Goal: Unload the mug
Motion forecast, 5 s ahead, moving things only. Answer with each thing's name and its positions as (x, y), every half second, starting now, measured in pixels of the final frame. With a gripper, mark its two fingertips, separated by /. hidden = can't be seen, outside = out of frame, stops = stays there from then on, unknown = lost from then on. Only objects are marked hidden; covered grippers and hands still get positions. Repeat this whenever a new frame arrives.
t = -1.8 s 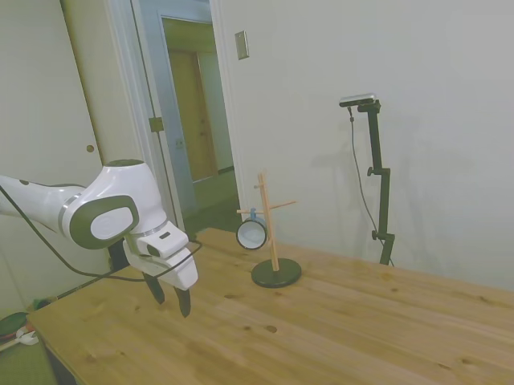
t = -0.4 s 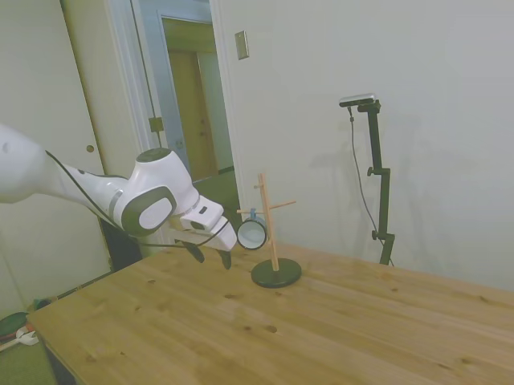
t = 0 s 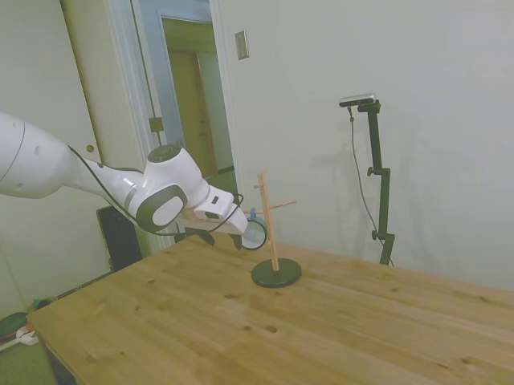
blue enamel mug: (253, 232) (253, 232) (253, 232) (251, 228) (253, 229) (252, 230) (251, 231) (250, 231) (251, 228) (250, 225) (245, 223)
gripper: (239, 248)/(215, 243) (247, 238)/(223, 235) (250, 237)/(226, 234) (247, 227)/(222, 227) (253, 225)/(229, 225) (253, 227)/(228, 228) (250, 228)/(230, 229) (244, 228)/(236, 229) (241, 229)/(241, 229) (240, 226)/(240, 226) (237, 225)/(237, 225)

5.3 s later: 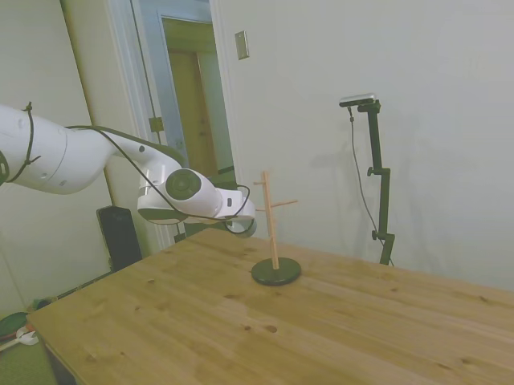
blue enamel mug: (241, 221) (233, 223) (222, 232) (215, 257) (217, 280) (216, 287) (228, 297) (231, 300) stops
gripper: (231, 224)/(231, 224) (223, 227)/(223, 227) (213, 233)/(213, 233) (205, 260)/(205, 260) (204, 281)/(204, 281) (202, 289)/(202, 289) (218, 297)/(218, 297) (222, 302)/(222, 302) (220, 303)/(219, 303) (226, 303)/(212, 301) (233, 298)/(209, 295)

